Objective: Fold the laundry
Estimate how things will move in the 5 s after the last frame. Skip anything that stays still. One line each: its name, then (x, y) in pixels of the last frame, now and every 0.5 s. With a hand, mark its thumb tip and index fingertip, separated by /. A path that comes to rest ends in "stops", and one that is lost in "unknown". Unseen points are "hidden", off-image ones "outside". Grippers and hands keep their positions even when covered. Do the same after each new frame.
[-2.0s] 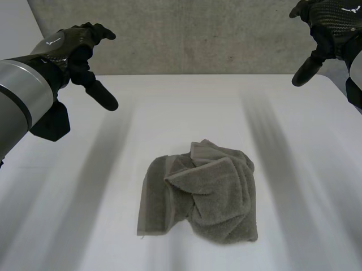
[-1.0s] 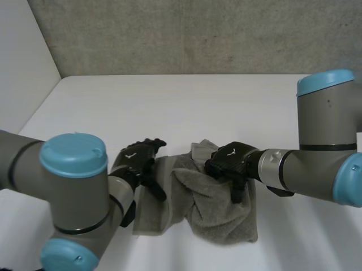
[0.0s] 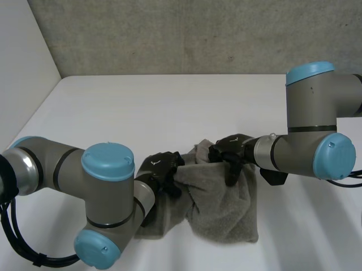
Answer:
grey towel: (200, 194) (187, 115) (170, 132) (164, 144) (157, 155) (156, 151) (152, 146) (177, 161) (190, 164) stops
left hand: (178, 194)/(182, 166) (154, 106)/(158, 88) (133, 139)/(137, 122) (119, 143)/(122, 126) (105, 148)/(108, 129) (102, 138)/(105, 120) (100, 136)/(103, 117) (125, 158)/(124, 136) (128, 190)/(137, 145) (140, 212)/(156, 157) (123, 229)/(143, 174)
right hand: (230, 183)/(212, 160) (230, 88)/(217, 64) (226, 158)/(204, 136) (217, 166)/(190, 142) (208, 174)/(177, 148) (219, 196)/(192, 154) (224, 136)/(215, 117) (267, 143)/(246, 122) (279, 135)/(263, 118) (281, 133)/(268, 117) (280, 137)/(267, 120)

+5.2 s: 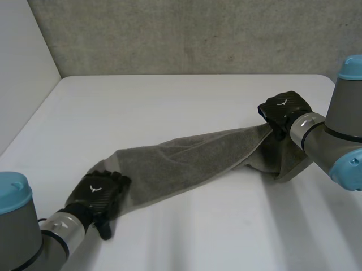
grey towel: (192, 164) (192, 164) (191, 165) (191, 165) (191, 165) (191, 165) (191, 165) (191, 165) (191, 165) (193, 163) (202, 147)
left hand: (106, 236)/(128, 181) (105, 226)/(125, 176) (104, 216)/(122, 171) (102, 210)/(119, 167) (97, 219)/(119, 171) (94, 211)/(114, 167) (96, 207)/(113, 164) (99, 202)/(115, 161) (111, 196)/(136, 159) (139, 191)/(155, 158) (130, 154)/(141, 136)
right hand: (279, 138)/(266, 121) (278, 140)/(265, 122) (277, 142)/(263, 124) (276, 144)/(262, 126) (275, 146)/(261, 128) (275, 147)/(261, 128) (275, 148)/(261, 128) (275, 148)/(261, 128) (275, 147)/(261, 127) (276, 144)/(262, 126) (280, 125)/(266, 110)

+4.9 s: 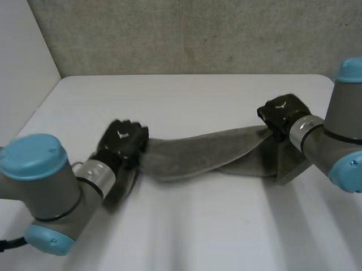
grey towel: (203, 157) (199, 108) (195, 59) (182, 130) (173, 147) (184, 154) (184, 156) stops
left hand: (133, 165)/(144, 147) (120, 109)/(127, 92) (106, 52)/(110, 37) (123, 129)/(129, 115) (108, 161)/(125, 119) (90, 216)/(114, 167) (85, 211)/(106, 169) (85, 204)/(103, 169) (84, 196)/(101, 165) (82, 187)/(99, 160) (85, 197)/(102, 162)
right hand: (279, 139)/(266, 123) (283, 71)/(269, 61) (286, 3)/(271, 0) (262, 129)/(247, 112) (270, 161)/(252, 139) (285, 168)/(268, 145) (291, 174)/(274, 151) (291, 177)/(273, 153) stops

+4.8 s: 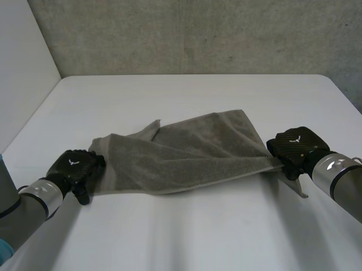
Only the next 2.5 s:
grey towel: (184, 157) (184, 156) (187, 152) (187, 152) (189, 152) (196, 151)
left hand: (85, 202)/(103, 164) (85, 190)/(101, 160) (81, 178)/(95, 159) (83, 184)/(98, 160) (90, 189)/(107, 159) (111, 187)/(128, 152)
right hand: (291, 177)/(273, 154) (291, 177)/(273, 154) (291, 178)/(273, 154) (291, 178)/(273, 154) (292, 171)/(275, 147) (296, 138)/(280, 115)

